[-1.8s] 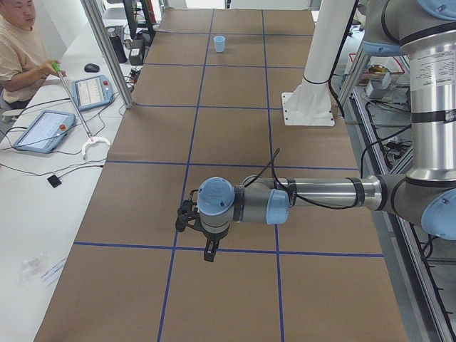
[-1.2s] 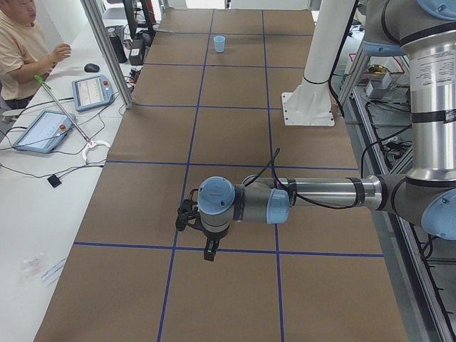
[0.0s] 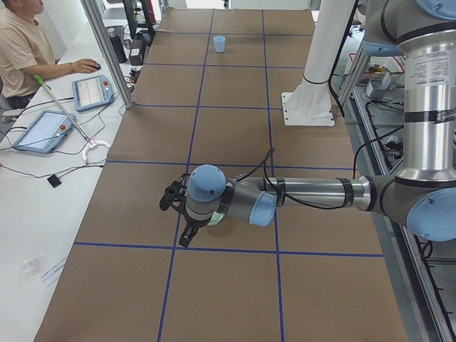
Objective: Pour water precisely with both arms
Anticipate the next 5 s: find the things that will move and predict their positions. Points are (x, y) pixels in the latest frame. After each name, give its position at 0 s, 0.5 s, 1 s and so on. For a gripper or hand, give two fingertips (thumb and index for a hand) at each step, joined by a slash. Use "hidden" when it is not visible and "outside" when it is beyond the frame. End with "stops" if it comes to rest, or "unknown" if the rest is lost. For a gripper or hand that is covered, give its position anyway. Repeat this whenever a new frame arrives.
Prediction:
pale green bowl: (212, 215) hidden hidden hidden hidden hidden hidden hidden (200, 124) (210, 104) (216, 103)
human hand on the left: (94, 67)/(100, 67) (94, 67)/(100, 67) (94, 67)/(100, 67) (92, 65)/(99, 65) (90, 64)/(96, 61) (88, 62)/(94, 58) (95, 52)/(101, 50) (104, 40)/(110, 40) (111, 32)/(117, 33) stops
robot's left gripper: (188, 242)/(201, 218) (188, 234)/(203, 214) (195, 238)/(204, 216) (199, 232)/(206, 213) (203, 233)/(209, 220) (206, 223)/(206, 223) (202, 202)/(202, 201) (195, 165)/(196, 165) (202, 131)/(202, 130) (213, 112)/(213, 111) (215, 112)/(215, 111)

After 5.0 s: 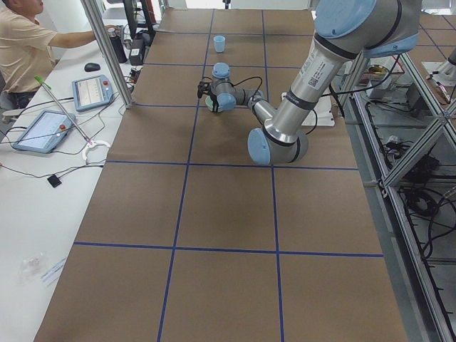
human hand on the left: (112, 31)/(118, 31) (104, 48)/(110, 47) (96, 64)/(102, 64) (94, 67)/(100, 67) (94, 67)/(100, 67) (95, 63)/(101, 62) (96, 55)/(101, 54) (97, 48)/(102, 46) (97, 52)/(101, 50) (95, 59)/(101, 58) (94, 66)/(101, 66)
robot's left gripper: (215, 112)/(215, 111) (214, 111)/(216, 101) (214, 114)/(218, 100) (200, 151)/(209, 136) (179, 203)/(194, 185) (176, 249)/(193, 228) (185, 262)/(200, 239) (186, 264)/(202, 241) (189, 265)/(205, 243) stops
robot's right gripper: (228, 10)/(226, 4) (228, 10)/(226, 4) (227, 9)/(225, 4) (224, 12)/(223, 8) (223, 27)/(224, 22) (224, 39)/(228, 33) (226, 45)/(231, 38) (223, 45)/(229, 39) (219, 49)/(225, 43) stops

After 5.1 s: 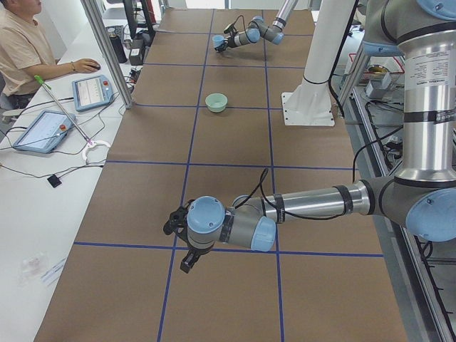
light blue cup: (219, 43) (215, 42) (211, 43) (213, 55) (214, 66) (217, 74) (221, 79) (224, 83) stops
human hand on the left: (94, 67)/(100, 67) (94, 67)/(100, 67) (92, 67)/(98, 66) (74, 65)/(80, 65) (56, 64)/(61, 63) outside outside outside outside (26, 108)/(29, 109) (26, 108)/(29, 109)
robot's left gripper: (191, 266)/(207, 244) (192, 268)/(207, 244) (196, 272)/(206, 245) (191, 261)/(201, 234) (186, 256)/(197, 230) stops
robot's right gripper: (217, 50)/(222, 44) (213, 47)/(218, 42) (208, 52)/(212, 47) (206, 62)/(209, 57) (215, 76)/(213, 69) (226, 85)/(220, 79) (232, 91)/(224, 85) stops

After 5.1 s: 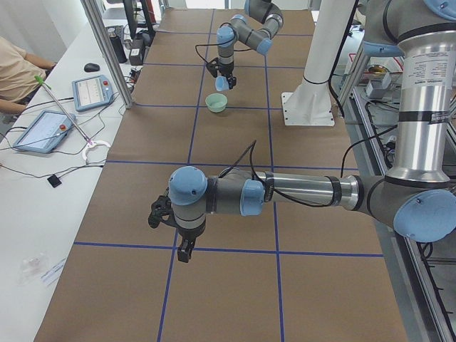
light blue cup: (222, 83) (223, 82) (224, 81) (226, 79) (227, 78) (226, 78) (224, 76) (218, 71) (211, 65) (211, 58) (212, 51)
robot's right gripper: (232, 90)/(226, 82) (231, 92)/(225, 84) (234, 87)/(229, 78) (234, 86)/(229, 77) (235, 83)/(229, 73) (235, 82)/(229, 73) (232, 84)/(226, 75) (221, 84)/(215, 76) (218, 73)/(213, 67) (215, 69)/(210, 63) (215, 61)/(212, 55)

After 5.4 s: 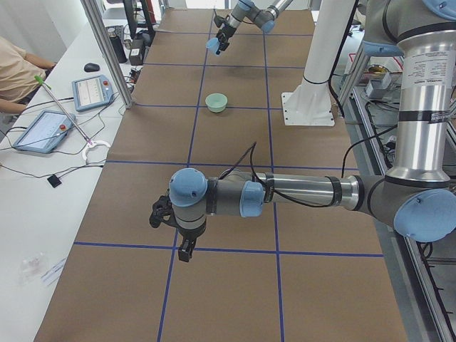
robot's left gripper: (189, 256)/(199, 230) (189, 256)/(199, 230) (189, 256)/(199, 230) (189, 255)/(199, 229) (188, 254)/(199, 229) (188, 254)/(198, 228) (189, 254)/(199, 229) (188, 248)/(197, 222) (185, 216)/(191, 191) (183, 184)/(188, 161) (182, 155)/(186, 135)
robot's right gripper: (219, 53)/(216, 48) (217, 49)/(215, 43) (216, 46)/(215, 41) (217, 47)/(216, 41) (217, 47)/(216, 39) (216, 45)/(215, 38) (215, 42)/(213, 35) (211, 36)/(209, 30) (207, 27)/(205, 22) (209, 21)/(207, 16) (212, 17)/(210, 10)

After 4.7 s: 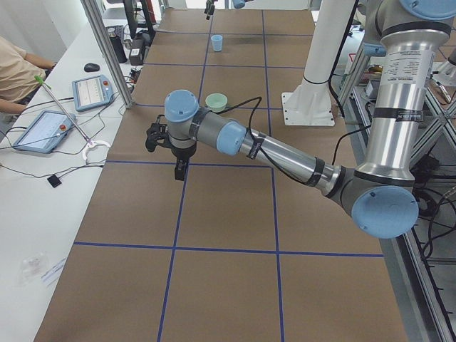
pale green bowl: (216, 103) (216, 103) (216, 103) (216, 103) (216, 103) (216, 103) (216, 103) (216, 103) (216, 100) (214, 120) (212, 147)
robot's left gripper: (181, 173)/(187, 151) (184, 146)/(187, 127) (197, 128)/(198, 113) (206, 118)/(207, 104) (214, 116)/(217, 103) (218, 118)/(219, 105) (217, 115)/(216, 103) (218, 113)/(217, 108) (218, 108)/(218, 107) (213, 115)/(213, 115) (205, 151)/(206, 151)
robot's right gripper: (210, 19)/(208, 14) (214, 16)/(211, 9) (217, 14)/(215, 8) (220, 9)/(218, 3) (222, 9)/(220, 3) stops

